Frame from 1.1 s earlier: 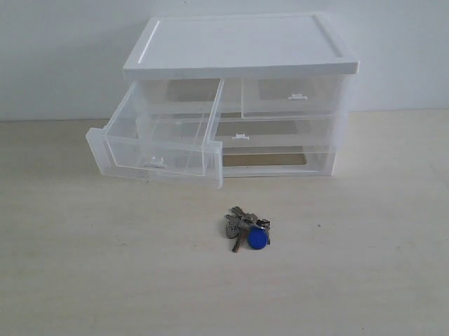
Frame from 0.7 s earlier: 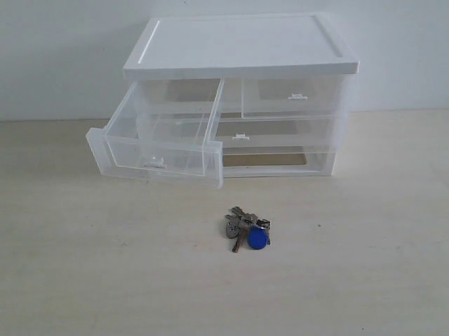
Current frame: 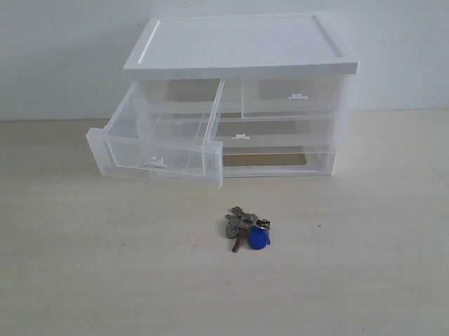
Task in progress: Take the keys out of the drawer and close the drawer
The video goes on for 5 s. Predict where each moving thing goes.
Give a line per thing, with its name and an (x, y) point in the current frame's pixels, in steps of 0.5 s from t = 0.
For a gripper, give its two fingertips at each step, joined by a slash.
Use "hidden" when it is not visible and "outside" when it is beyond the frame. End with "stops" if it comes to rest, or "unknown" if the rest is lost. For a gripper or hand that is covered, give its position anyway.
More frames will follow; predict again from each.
small clear plastic drawer: (161, 133) (161, 133) (161, 133) (161, 133) (161, 133) (161, 133) (161, 133) (171, 125) (180, 111) (182, 106) (184, 102)
robot's left gripper: outside outside outside outside outside outside (105, 205)/(107, 206) (197, 159)/(200, 161) (196, 121)/(198, 122) (201, 107)/(204, 109) (216, 107)/(218, 108)

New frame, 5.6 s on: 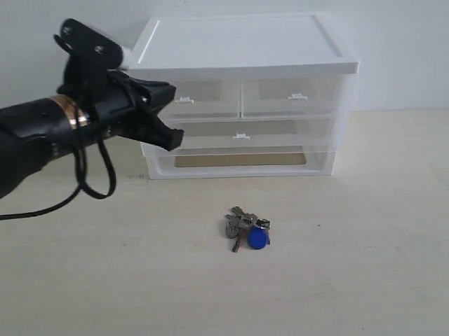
robot's left gripper: (172, 88)/(174, 89) (31, 6)/(35, 7) outside outside outside outside outside outside outside stops

